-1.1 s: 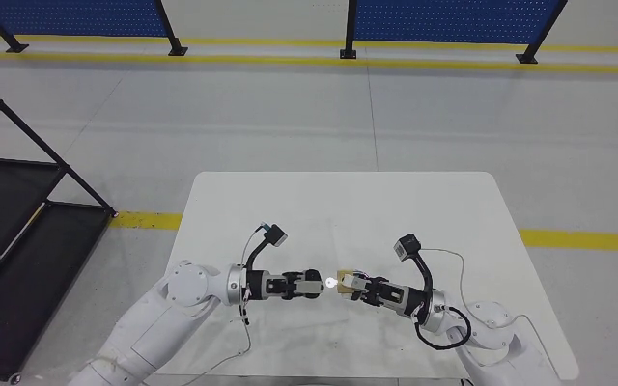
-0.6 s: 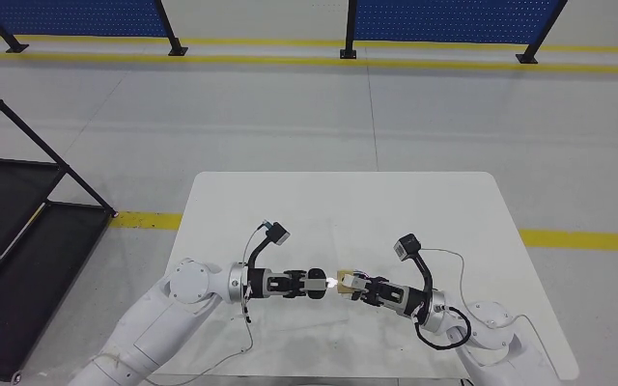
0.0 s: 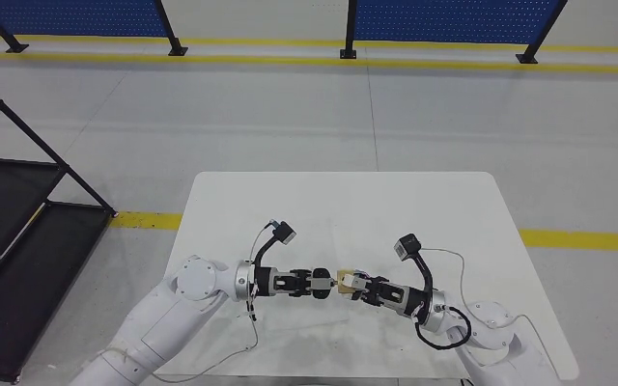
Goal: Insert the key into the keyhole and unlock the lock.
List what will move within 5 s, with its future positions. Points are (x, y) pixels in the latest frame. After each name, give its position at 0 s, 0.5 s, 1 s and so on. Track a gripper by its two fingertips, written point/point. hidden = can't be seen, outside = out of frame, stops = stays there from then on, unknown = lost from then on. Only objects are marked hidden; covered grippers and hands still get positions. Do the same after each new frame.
brass padlock: (353, 283) (354, 283) (354, 283) (355, 283) (355, 283) (355, 283) (355, 283) (355, 283) (355, 283) (355, 283) (373, 277)
silver key: (334, 283) (334, 283) (335, 283) (335, 284) (336, 283) (336, 283) (336, 284) (336, 284) (337, 284) (337, 284) (358, 278)
robot's left gripper: (334, 283)/(334, 283) (335, 283)/(335, 284) (335, 285)/(335, 285) (336, 287)/(336, 288) (338, 284)/(338, 285) (337, 283)/(337, 284) (335, 284)/(336, 284) (338, 286)/(338, 286) (328, 268)/(334, 292) (271, 241)/(295, 306) (271, 240)/(295, 306)
robot's right gripper: (342, 282)/(342, 282) (342, 282)/(342, 282) (342, 282)/(342, 282) (342, 282)/(342, 282) (342, 282)/(342, 282) (342, 282)/(342, 282) (342, 282)/(342, 282) (342, 282)/(342, 282) (342, 282)/(342, 282) (342, 282)/(342, 282) (360, 275)/(360, 275)

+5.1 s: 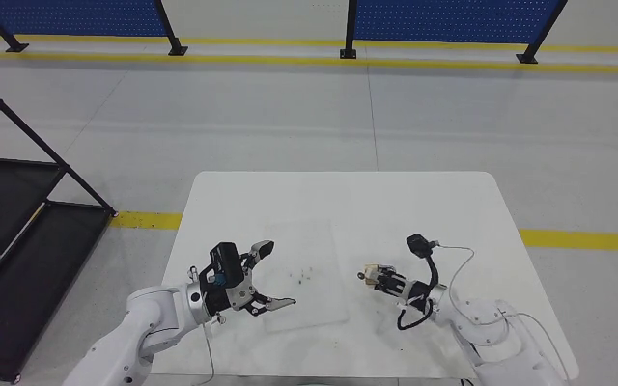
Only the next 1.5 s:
silver key: (363, 276) (372, 279) (377, 275) (379, 273)
robot's right gripper: (366, 274)/(367, 274) (376, 278)/(377, 278) (378, 275)/(385, 277) (376, 253)/(417, 262)

